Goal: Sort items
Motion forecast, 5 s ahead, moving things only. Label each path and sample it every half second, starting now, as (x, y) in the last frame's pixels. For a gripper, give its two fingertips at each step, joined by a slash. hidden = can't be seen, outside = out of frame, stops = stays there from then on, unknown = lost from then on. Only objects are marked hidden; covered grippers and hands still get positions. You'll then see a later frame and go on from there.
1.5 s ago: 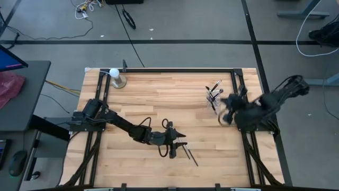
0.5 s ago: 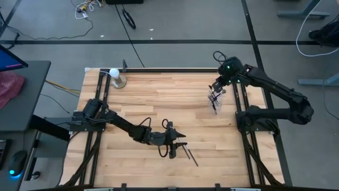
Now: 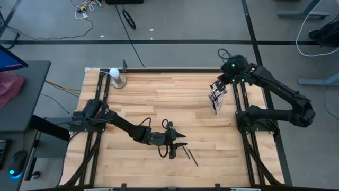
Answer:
robot's left gripper: (186, 136)/(187, 143) (186, 136)/(187, 143) (186, 136)/(187, 143) (186, 136)/(187, 143) (186, 136)/(187, 143) (186, 136)/(187, 143) (186, 136)/(187, 142) (184, 139)/(185, 145) (182, 140)/(183, 147) (182, 142)/(183, 149) (179, 145)/(181, 152)
robot's right gripper: (218, 79)/(218, 78) (224, 80)/(224, 79) (214, 76)/(214, 76) (214, 81)/(214, 81) (216, 79)/(220, 77) (222, 69)/(229, 64) (215, 93)/(218, 86) (201, 139)/(200, 134) (195, 151)/(196, 147) (191, 155)/(192, 146) (192, 153)/(193, 146)

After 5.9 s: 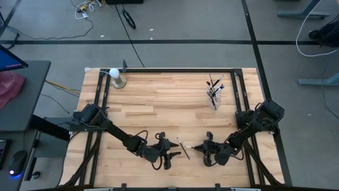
thin black makeup brush: (198, 149) (199, 154) (199, 160) (198, 161) (198, 161) (198, 161) (198, 162) (193, 157) (188, 152) (187, 151) (196, 144)
robot's left gripper: (179, 146)/(181, 152) (180, 147)/(181, 153) (183, 155)/(183, 163) (186, 158)/(185, 166) (188, 158)/(188, 166) (189, 159)/(188, 165) (188, 163)/(188, 164) (188, 164)/(188, 164) (188, 154)/(188, 154) (188, 150)/(188, 151) (188, 148)/(188, 152)
robot's right gripper: (197, 148)/(197, 148) (196, 150)/(196, 150) (196, 161)/(196, 161) (194, 163)/(194, 163) (194, 164)/(194, 163) (194, 164)/(194, 163) (194, 164)/(193, 163) (194, 164)/(193, 163) (194, 160)/(194, 151) (186, 154)/(187, 148) (190, 144)/(190, 143)

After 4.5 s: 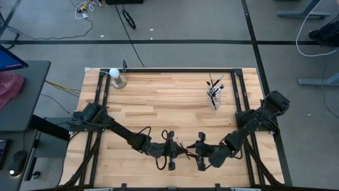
thin black makeup brush: (187, 151) (196, 144) (213, 95) stops
robot's left gripper: (188, 150)/(188, 151) (188, 148)/(188, 152) (187, 147)/(188, 153) (187, 146)/(188, 153) (187, 146)/(188, 152) (187, 146)/(188, 152) (186, 146)/(187, 153) (175, 149)/(176, 155) (172, 147)/(173, 152) stops
robot's right gripper: (186, 154)/(187, 148) (190, 144)/(190, 143) (212, 96)/(212, 95) (214, 83)/(214, 82) (214, 83)/(214, 83) (212, 87)/(214, 85) (201, 98)/(202, 96) (194, 142)/(194, 142) (179, 148)/(180, 145) (180, 146)/(182, 140) (185, 143)/(185, 142)

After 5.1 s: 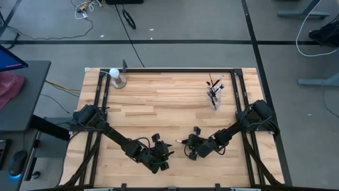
thin black makeup brush: (188, 143) (196, 150) (199, 164) (198, 163) (198, 163) (198, 164) (189, 152) (198, 131) (207, 110) (213, 95) (215, 88)
robot's left gripper: (172, 145)/(174, 151) (173, 147)/(175, 153) (186, 159)/(185, 166) (187, 165)/(186, 172) (192, 163)/(191, 170) (191, 166)/(191, 167) (192, 153)/(192, 154) (192, 151)/(192, 152) (187, 146)/(187, 154) (183, 146)/(184, 154) (184, 146)/(185, 153)
robot's right gripper: (185, 143)/(186, 142) (190, 149)/(190, 148) (193, 167)/(193, 167) (193, 166)/(193, 166) (193, 166)/(193, 166) (192, 166)/(192, 165) (193, 160)/(192, 153) (190, 156)/(190, 153) (196, 132)/(196, 132) (217, 84)/(217, 84) (221, 71)/(221, 71)

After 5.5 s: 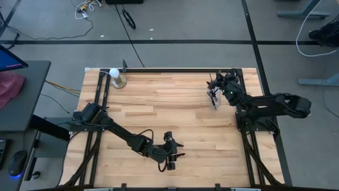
thin black makeup brush: (217, 82) (214, 86) stops
robot's left gripper: (184, 146)/(185, 153) (184, 146)/(185, 153) (185, 146)/(185, 153) (184, 147)/(185, 154) (183, 141)/(184, 146) (169, 128)/(169, 128) (145, 112)/(145, 112) (132, 110)/(132, 110) (131, 111)/(131, 111) (132, 112)/(132, 112) (132, 109)/(132, 109)
robot's right gripper: (217, 73)/(217, 73) (214, 75)/(218, 74) (206, 80)/(208, 78) (205, 115)/(205, 115) (216, 123)/(216, 123) (212, 114)/(212, 114) (209, 113)/(209, 113) stops

